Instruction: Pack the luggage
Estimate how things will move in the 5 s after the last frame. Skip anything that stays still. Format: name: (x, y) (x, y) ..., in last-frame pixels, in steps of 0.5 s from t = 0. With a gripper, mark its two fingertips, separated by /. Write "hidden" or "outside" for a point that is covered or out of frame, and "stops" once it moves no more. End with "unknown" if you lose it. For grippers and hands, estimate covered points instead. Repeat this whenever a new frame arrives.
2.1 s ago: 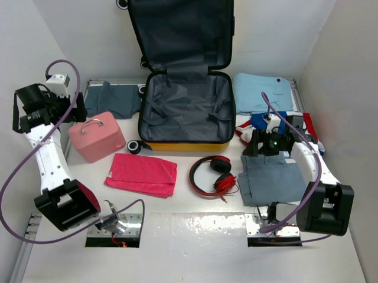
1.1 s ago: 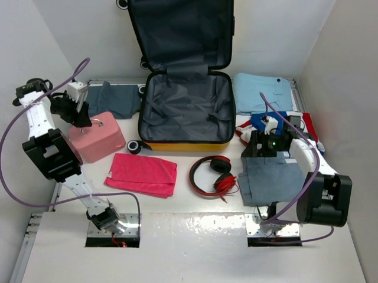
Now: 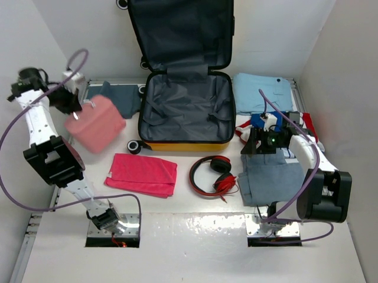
pink vanity case: (96, 124) (151, 94) (187, 78) (190, 85) (192, 91) (194, 98) (195, 106) (200, 99) (209, 94) (216, 97) (213, 98)
robot's left gripper: (82, 108)/(82, 108) (117, 64)/(117, 64) (180, 65)/(180, 65) (185, 67)/(185, 67) (183, 66)/(183, 66) (188, 85)/(188, 85) (189, 95)/(189, 95) (189, 85)/(189, 85) (194, 93)/(194, 93) (201, 96)/(201, 96) (196, 99)/(196, 99)
robot's right gripper: (241, 152)/(254, 152) (239, 145)/(252, 146) (214, 124)/(222, 127) (206, 107)/(213, 113) (204, 99)/(209, 106) (210, 110)/(216, 118) (212, 114)/(219, 120) (214, 98)/(223, 102) (223, 91)/(234, 93) (200, 83)/(212, 83) (203, 86)/(216, 86)

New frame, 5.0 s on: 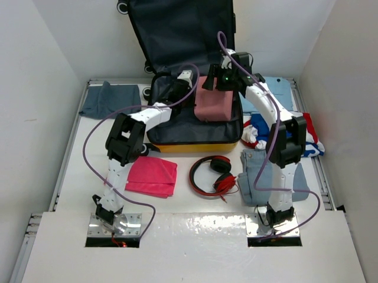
pink vanity case: (213, 98) (211, 98) (207, 98) (211, 98) (210, 99) (206, 101) (206, 101) (208, 97) (211, 93) stops
robot's left gripper: (195, 100)/(195, 100) (192, 99)/(192, 99) (188, 95)/(188, 95) (181, 93)/(196, 92) (188, 86)/(200, 86) (174, 88)/(174, 88) (182, 112)/(182, 112) (186, 113)/(186, 113) (196, 100)/(196, 100) (179, 107)/(188, 109) (150, 93)/(157, 95)
robot's right gripper: (204, 86)/(217, 86) (213, 78)/(226, 80) (211, 79)/(223, 81) (212, 81)/(224, 83) (211, 80)/(224, 82) (205, 74)/(218, 74) (214, 99)/(227, 99) (213, 128)/(221, 126) (213, 131)/(221, 128) (213, 126)/(222, 123) (206, 85)/(218, 81)

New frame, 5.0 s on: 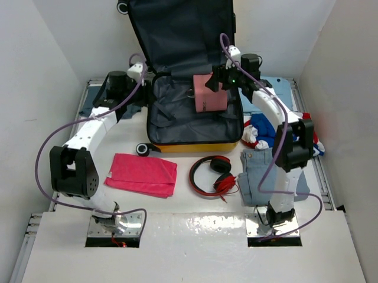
dark blue folded garment: (111, 101) (111, 101) (111, 101) (108, 101) (123, 101) (160, 98) (182, 98) (180, 100) stops
robot's left gripper: (149, 96)/(156, 98) (120, 107)/(129, 109) (130, 99)/(143, 99) (124, 104)/(129, 103) (130, 104)/(130, 104) (169, 89)/(169, 89) (205, 86)/(205, 86) (186, 90)/(186, 90) (181, 100)/(184, 100) (178, 99)/(192, 99) (136, 62)/(155, 72)
robot's right gripper: (206, 85)/(217, 80) (204, 98)/(213, 93) stops

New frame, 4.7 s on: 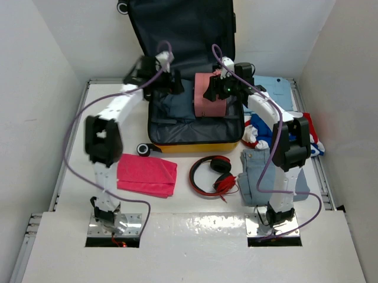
bright pink towel: (142, 175) (142, 175) (142, 175) (142, 175) (142, 176) (152, 181) (195, 155) (227, 126) (219, 130) (213, 130) (212, 130)
robot's left gripper: (168, 87)/(183, 89) (134, 116)/(143, 134) (137, 160)/(128, 176) (146, 161)/(133, 175) (149, 168)/(136, 181) (150, 178)/(150, 178) (192, 143)/(192, 143) (221, 117)/(221, 117) (214, 126)/(214, 126) (207, 125)/(207, 127) (200, 109)/(203, 125)
robot's right gripper: (205, 96)/(215, 92) (204, 98)/(215, 93) (205, 99)/(216, 94) (209, 104)/(221, 100) (211, 105)/(223, 103) (213, 101)/(225, 99) (218, 109)/(230, 106) (230, 105)/(242, 104) (237, 104)/(249, 104) (236, 105)/(248, 105) (236, 108)/(248, 107)

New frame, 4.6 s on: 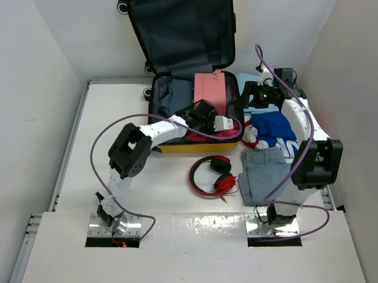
red and black headphones: (213, 176) (213, 176) (213, 176) (211, 173) (201, 152) (186, 111) (176, 113) (178, 125) stops
folded blue jeans: (272, 177) (272, 177) (272, 177) (272, 177) (272, 177) (272, 177) (272, 177) (272, 177) (272, 177) (270, 177) (251, 177)
robot's left gripper: (206, 122)/(207, 130) (199, 110)/(201, 127) (199, 182)/(193, 196) (204, 189)/(201, 196) (196, 182)/(196, 182) (181, 136)/(181, 136) (171, 135)/(171, 135) (167, 124)/(165, 134) (207, 129)/(210, 142) (210, 146)/(218, 154) (186, 154)/(197, 160)
robot's right gripper: (236, 105)/(248, 105) (235, 108)/(248, 107) (235, 124)/(247, 122) (237, 125)/(249, 123) (237, 123)/(249, 121) (235, 123)/(247, 121) (234, 122)/(246, 121) (234, 123)/(247, 121) (263, 148)/(279, 150) (282, 174)/(298, 178) (256, 180)/(268, 179)

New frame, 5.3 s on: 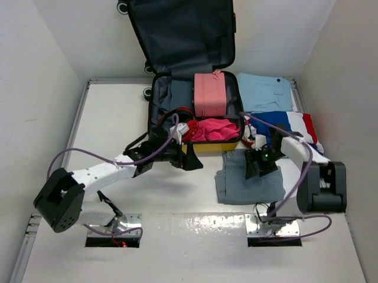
folded blue jeans: (249, 177) (249, 177) (240, 177) (237, 177) (234, 178) (230, 176) (206, 130) (189, 114) (208, 114) (209, 117) (209, 117)
robot's left gripper: (192, 161)/(203, 166) (199, 161)/(211, 163) (204, 170)/(218, 172) (206, 170)/(222, 170) (221, 171)/(223, 171) (228, 171)/(228, 171) (201, 116)/(201, 116) (180, 105)/(180, 105) (201, 109)/(201, 109) (190, 109)/(196, 112) (161, 73)/(175, 81)
robot's right gripper: (246, 178)/(259, 176) (261, 173)/(279, 174) (252, 175)/(264, 174) (246, 174)/(259, 175) (243, 175)/(250, 175) (240, 173)/(241, 173) (228, 124)/(229, 123) (205, 113)/(207, 112) (227, 116)/(229, 115) (224, 122)/(226, 122) (236, 113)/(251, 109)

